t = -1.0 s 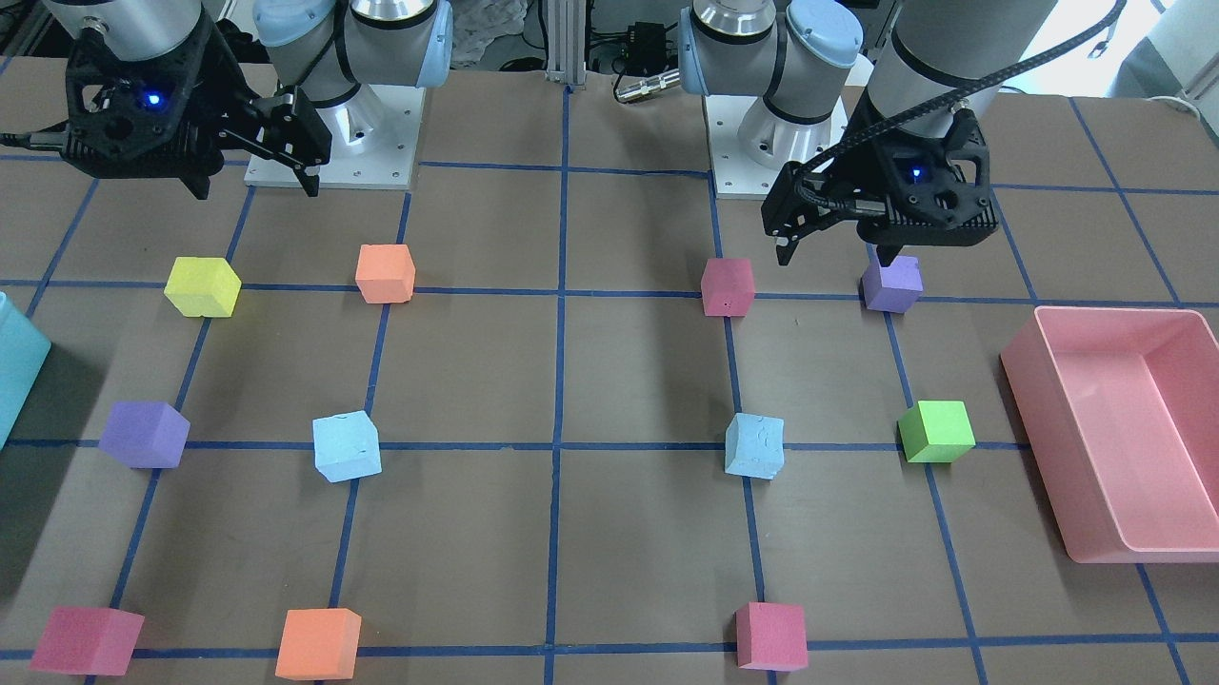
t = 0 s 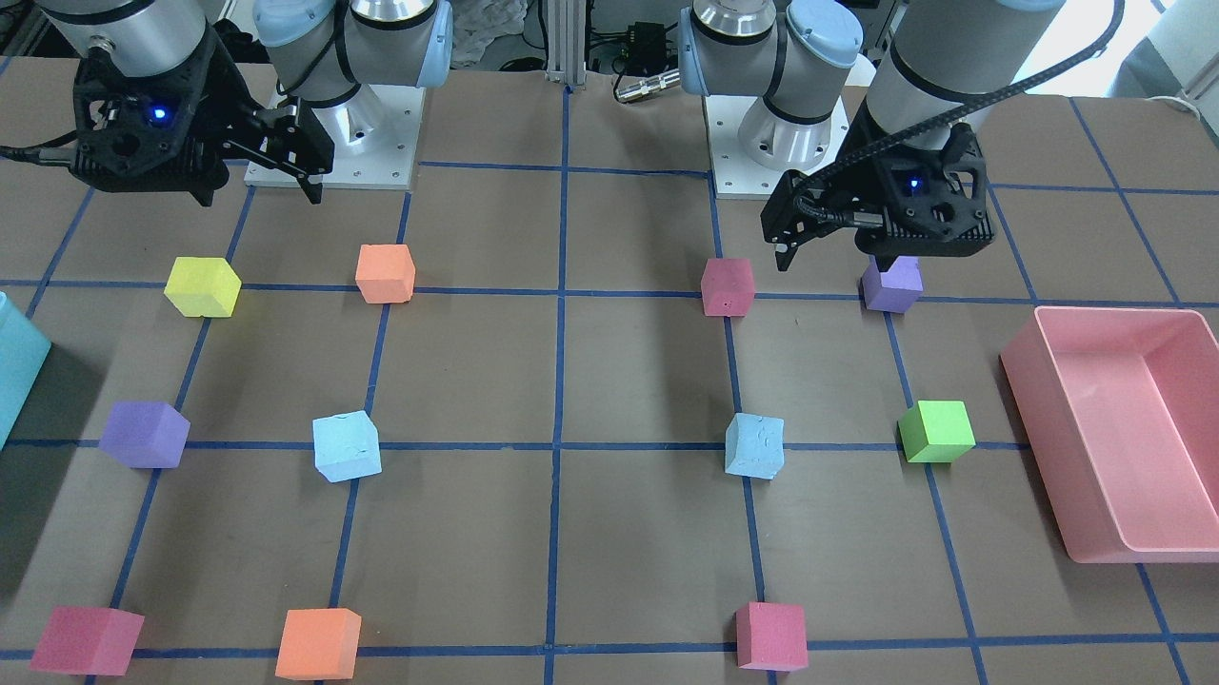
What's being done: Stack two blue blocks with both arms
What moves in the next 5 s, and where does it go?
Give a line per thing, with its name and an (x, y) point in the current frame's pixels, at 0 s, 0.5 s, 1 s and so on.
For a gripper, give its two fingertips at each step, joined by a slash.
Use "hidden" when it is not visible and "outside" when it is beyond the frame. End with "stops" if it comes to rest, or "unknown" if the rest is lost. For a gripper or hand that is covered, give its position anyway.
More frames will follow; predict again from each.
light blue block: (347, 445) (347, 445) (347, 445) (347, 445) (347, 446) (358, 444) (396, 431) (473, 399) (549, 369) (553, 368) (558, 367)
robot's left gripper: (874, 270)/(784, 267) (842, 358)/(760, 355) (804, 411)/(730, 407) (785, 431)/(713, 427) (783, 442)/(713, 437) (782, 452)/(713, 445) (782, 453)/(713, 444) (785, 455)/(717, 446) (784, 458)/(715, 448) (779, 460)/(718, 452) (769, 463)/(732, 458)
robot's right gripper: (316, 198)/(216, 200) (327, 296)/(232, 299) (350, 424)/(264, 428) (371, 453)/(294, 458) (385, 444)/(313, 448) (374, 455)/(326, 457) (427, 435)/(384, 433) (534, 387)/(493, 384) (568, 370)/(530, 370) (569, 368)/(532, 368) (577, 369)/(541, 369)

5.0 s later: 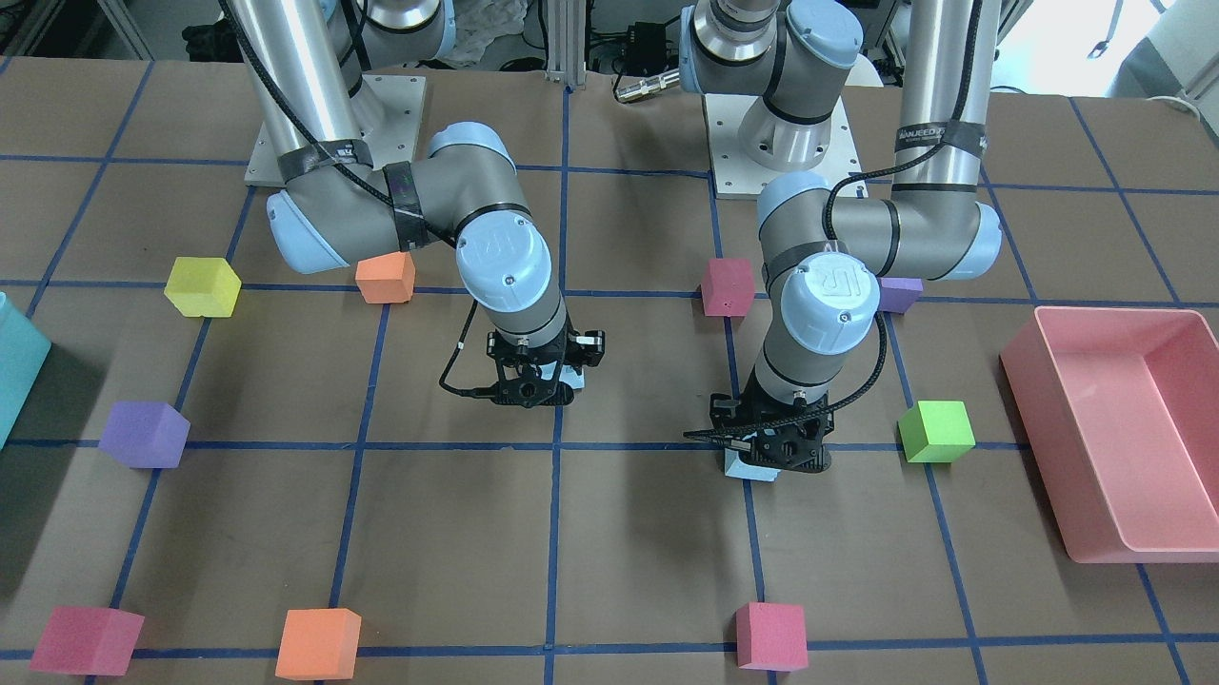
light blue block: (752, 447) (745, 437) (739, 428) (716, 413) (649, 382) (581, 351) (564, 344) stops
robot's left gripper: (769, 463)/(731, 458) (773, 462)/(736, 458) (770, 449)/(733, 444) (736, 417)/(698, 412) (641, 368)/(604, 365) (584, 350)/(548, 348) (578, 352)/(543, 350) (584, 355)/(533, 353) (596, 357)/(522, 351) (705, 352)/(622, 341) (845, 315)/(752, 302)
robot's right gripper: (576, 368)/(540, 368) (583, 380)/(544, 381) (593, 388)/(526, 388) (501, 404)/(425, 398) (361, 353)/(272, 347) (331, 287)/(234, 281) (307, 269)/(205, 258) (311, 282)/(207, 271) (313, 286)/(211, 275) (303, 280)/(201, 267) (303, 263)/(202, 250)

